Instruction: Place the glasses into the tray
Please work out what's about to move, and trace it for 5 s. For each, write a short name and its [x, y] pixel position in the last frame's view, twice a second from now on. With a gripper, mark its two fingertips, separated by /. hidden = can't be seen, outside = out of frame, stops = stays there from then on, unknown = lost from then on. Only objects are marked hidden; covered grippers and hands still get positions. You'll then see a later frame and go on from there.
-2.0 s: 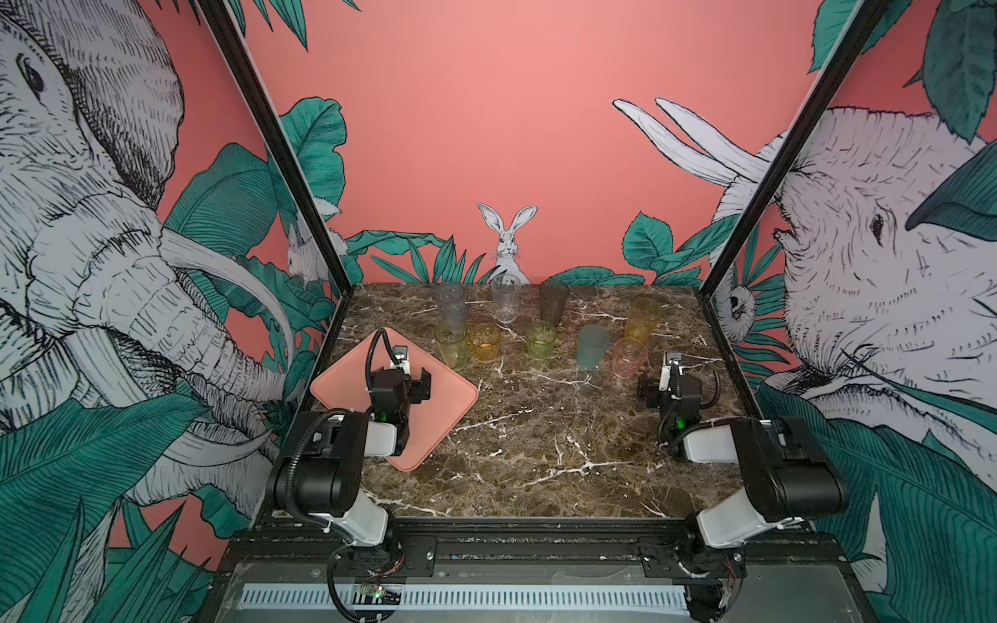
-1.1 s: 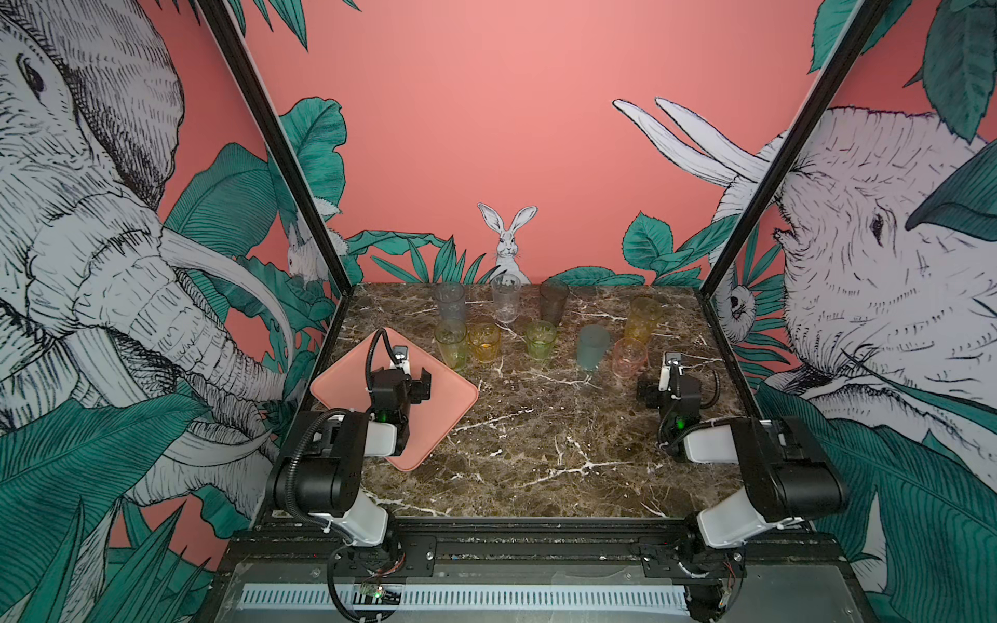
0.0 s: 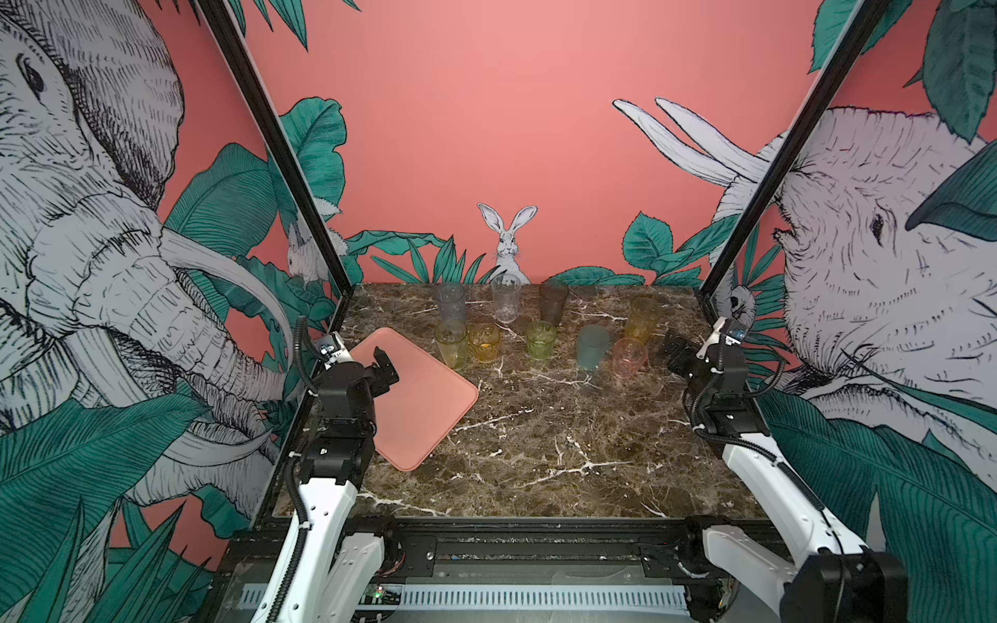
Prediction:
pink tray: [394, 397] [394, 397] [394, 397] [394, 397] [394, 397] [394, 397] [394, 397] [396, 397] [401, 401] [418, 414] [437, 428]
robot's left gripper: [332, 369]/[378, 350] [357, 399]/[400, 383] [342, 397]/[389, 380] [333, 404]/[382, 385] [329, 407]/[378, 388] [324, 410]/[374, 390] stops
robot's right gripper: [667, 331]/[703, 350] [581, 342]/[610, 357] [480, 383]/[519, 384] [443, 401]/[483, 397] [437, 409]/[475, 405] [437, 416]/[473, 412] [439, 421]/[474, 416] [443, 427]/[473, 422] [452, 427]/[470, 424] [485, 426]/[496, 425] [516, 426]/[519, 425]

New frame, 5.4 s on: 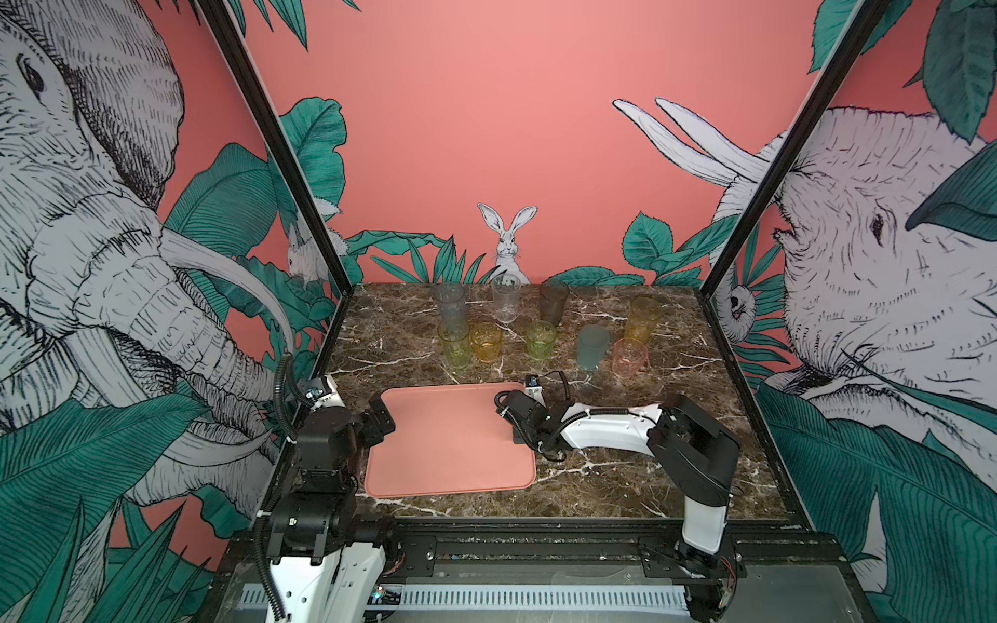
pink tray: [450, 438] [489, 434] [514, 434] [529, 439] [535, 438] stops
robot's left gripper: [330, 416]/[378, 396] [331, 415]/[379, 395] [336, 413]/[382, 393] [336, 413]/[383, 393] [336, 413]/[383, 393] [338, 411]/[384, 391] [346, 407]/[390, 388] [358, 393]/[402, 376] [377, 365]/[416, 347] [393, 328]/[428, 311] [395, 293]/[430, 281]
robot's right gripper: [530, 424]/[531, 423] [570, 427]/[570, 427] [589, 422]/[589, 422] [604, 428]/[604, 428] [608, 426]/[609, 426] [611, 429]/[612, 429] [603, 419]/[623, 417] [585, 391]/[606, 389] [568, 355]/[591, 351] [570, 365]/[593, 360] [569, 368]/[591, 364]

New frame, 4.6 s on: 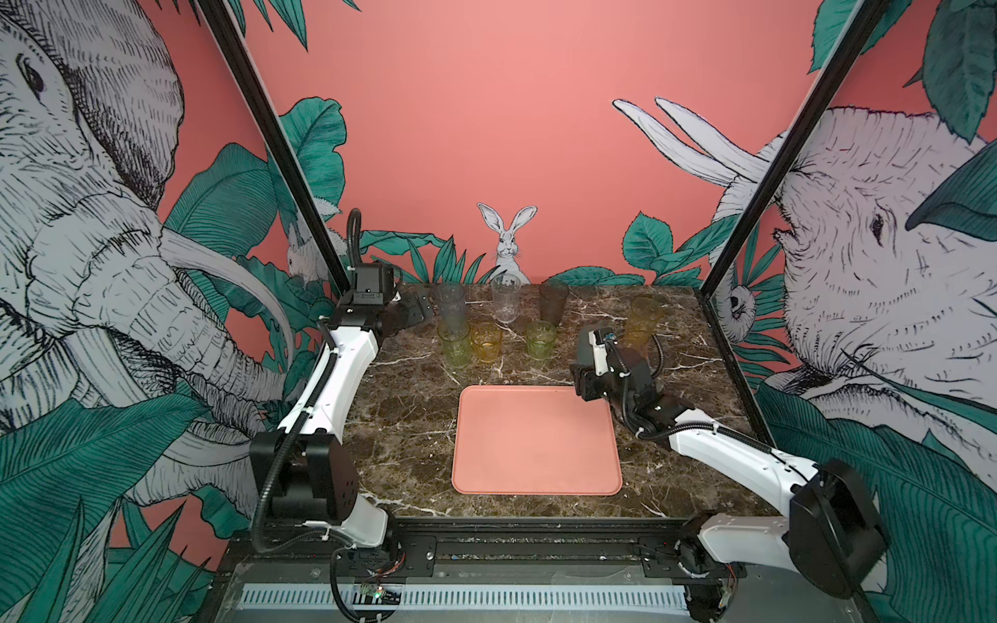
tall blue-grey glass: [452, 307] [452, 307] [452, 307] [452, 307] [452, 307] [452, 307] [452, 307] [453, 307] [449, 307] [432, 304] [409, 313]
robot's left gripper: [394, 318]/[429, 302] [399, 292]/[433, 280] [420, 303]/[443, 293] [425, 296]/[444, 286] [428, 297]/[442, 290] [430, 297]/[441, 291] [433, 297]/[440, 294] [434, 298]/[439, 295] [434, 300]/[436, 299] [421, 297]/[423, 296] [385, 299]/[388, 298]

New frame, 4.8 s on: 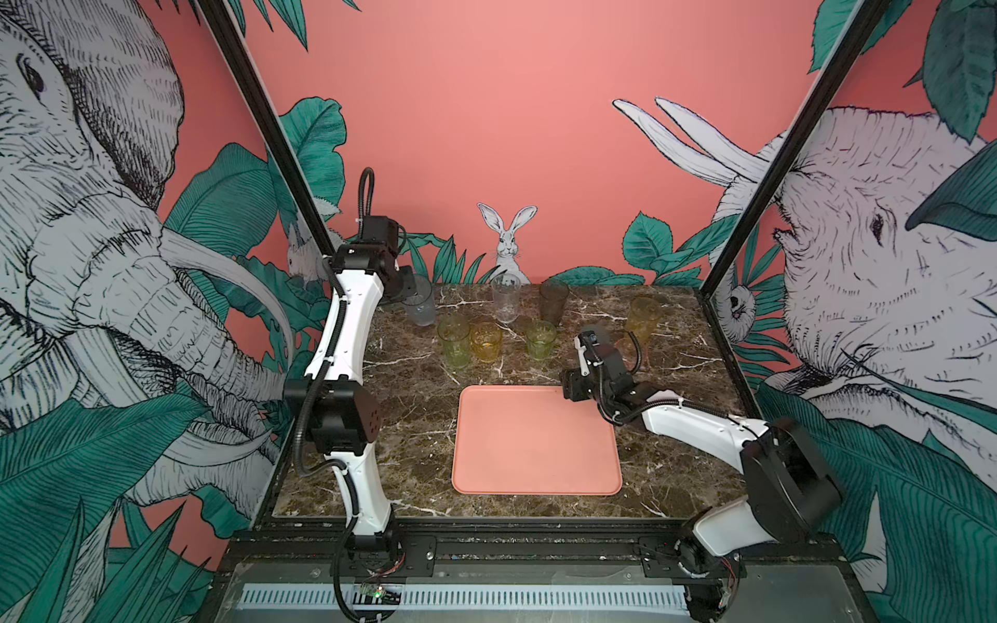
tall blue-grey glass: [419, 301] [388, 336] [418, 384] [449, 402] [468, 394] [475, 389] stops
robot's left gripper: [398, 293]/[400, 293] [365, 332]/[369, 332] [392, 380]/[395, 380] [428, 396]/[431, 396] [449, 384]/[452, 384] [458, 377]/[460, 377] [463, 374]/[466, 374] [463, 374]/[466, 374] [464, 372]/[467, 372] [460, 367]/[474, 367] [456, 358]/[475, 358]

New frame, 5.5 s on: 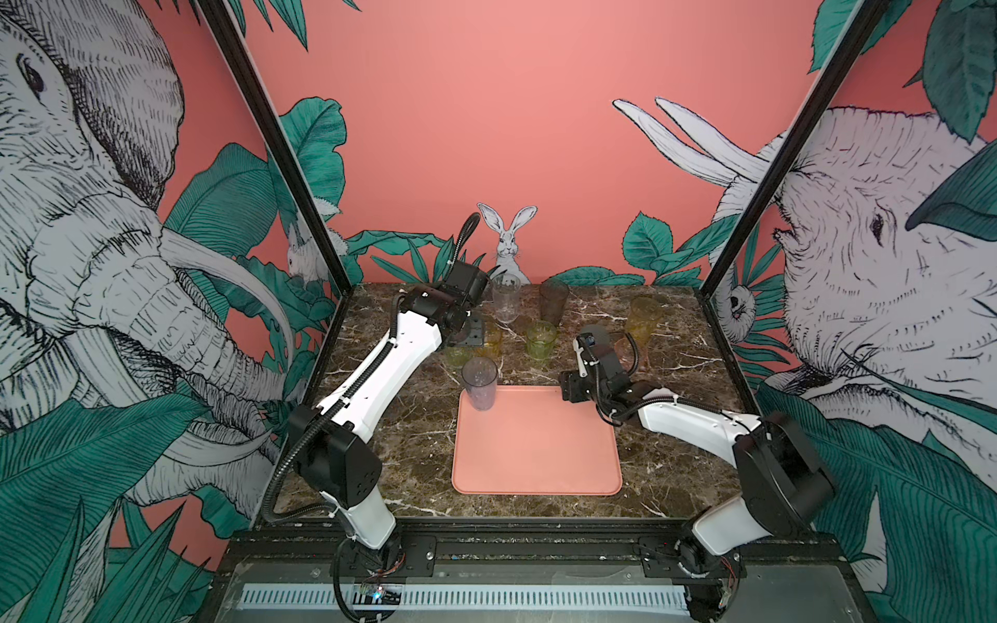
robot's left gripper: [446, 334]/[474, 334] [423, 322]/[454, 319] [428, 326]/[457, 321] [431, 332]/[458, 326] [432, 339]/[454, 334] [436, 340]/[451, 336] [440, 340]/[449, 338] [441, 339]/[446, 338] [441, 339]/[444, 338] [439, 340]/[441, 339] [430, 339]/[432, 339]

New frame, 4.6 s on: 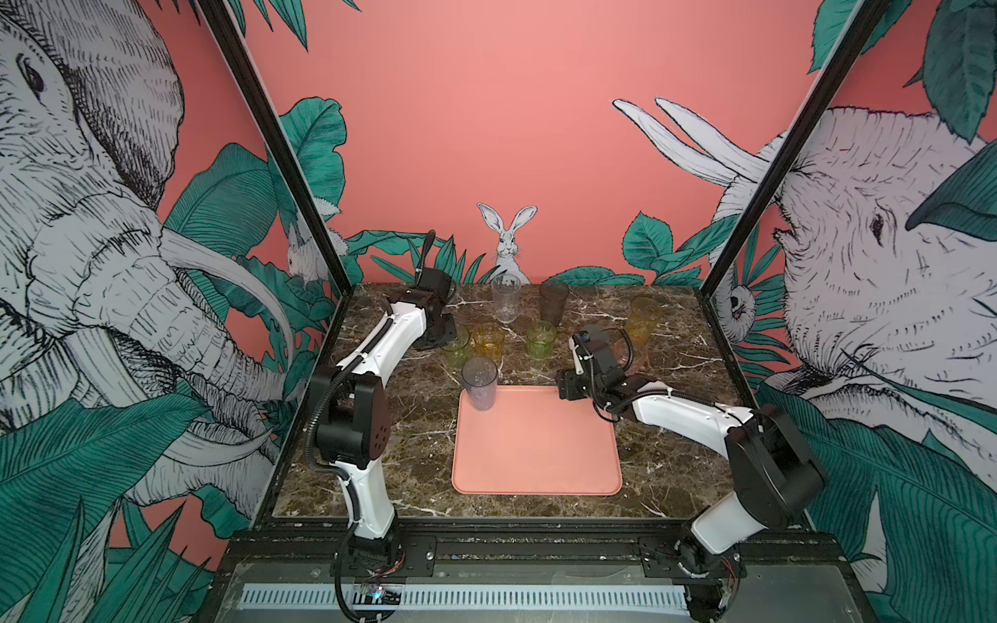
tall yellow-green glass: [453, 343] [447, 344] [432, 350] [429, 367] [429, 388] [433, 408] [445, 413] [460, 414] [475, 417] stops
robot's left gripper: [437, 341]/[439, 340] [428, 339]/[430, 339] [412, 345]/[415, 345] [395, 360]/[398, 359] [393, 382]/[396, 381] [410, 405]/[413, 404] [422, 409]/[425, 409] [437, 409]/[440, 409] [454, 410]/[456, 410] stops

